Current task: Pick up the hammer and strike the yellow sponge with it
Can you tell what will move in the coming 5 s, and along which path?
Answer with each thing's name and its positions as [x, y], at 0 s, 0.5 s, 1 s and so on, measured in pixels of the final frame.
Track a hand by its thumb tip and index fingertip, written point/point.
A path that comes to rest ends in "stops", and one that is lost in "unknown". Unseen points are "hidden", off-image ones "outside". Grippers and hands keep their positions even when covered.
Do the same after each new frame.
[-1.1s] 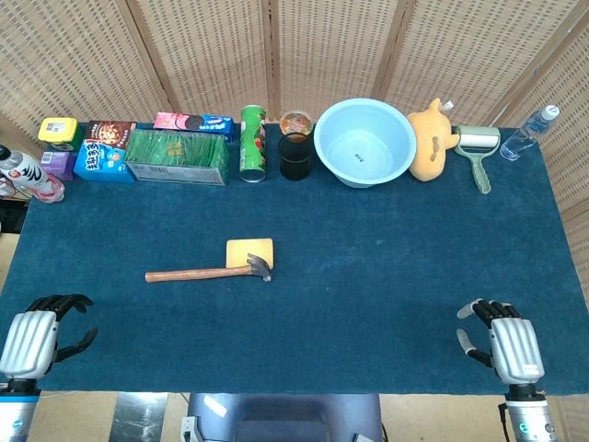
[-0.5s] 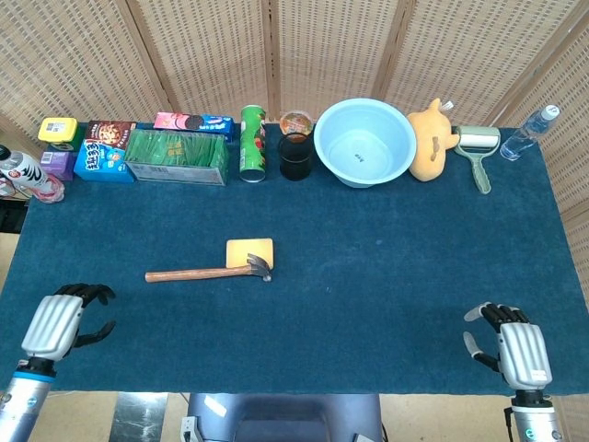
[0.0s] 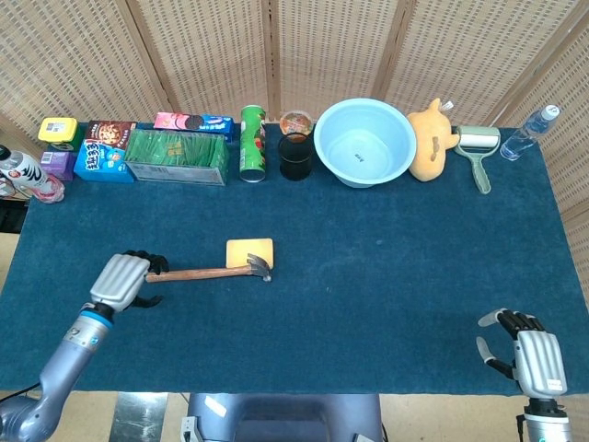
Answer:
wooden-handled claw hammer: [214, 272] [214, 272] [214, 272] [214, 271] [214, 266] [216, 269] [170, 248] [160, 240] [171, 248] [178, 241] [184, 238]
left robot hand: [161, 297]/[167, 270] [193, 285]/[199, 258] [200, 286]/[206, 262] [202, 281]/[210, 264] [206, 280]/[214, 265] [214, 277]/[222, 263] [168, 258]/[178, 242] [159, 249]/[168, 234] [171, 257]/[179, 243] [176, 251]/[185, 236] [181, 248]/[190, 233]
right robot hand: [479, 338]/[480, 323] [488, 339]/[489, 324] [492, 343]/[495, 328] [495, 343]/[497, 328] [502, 347]/[505, 332] [499, 345]/[502, 331] [491, 340]/[493, 325] [493, 341]/[495, 327] [500, 344]/[502, 329] [502, 346]/[506, 331] [504, 347]/[508, 332]

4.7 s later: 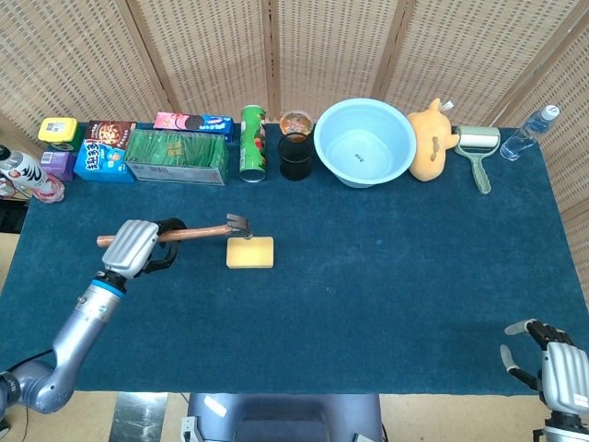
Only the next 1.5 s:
wooden-handled claw hammer: [179, 234] [187, 240] [187, 257] [184, 278]
left robot hand: [177, 244]/[185, 228] [185, 250]/[193, 236] [184, 266]/[192, 252] [179, 286]/[187, 268]

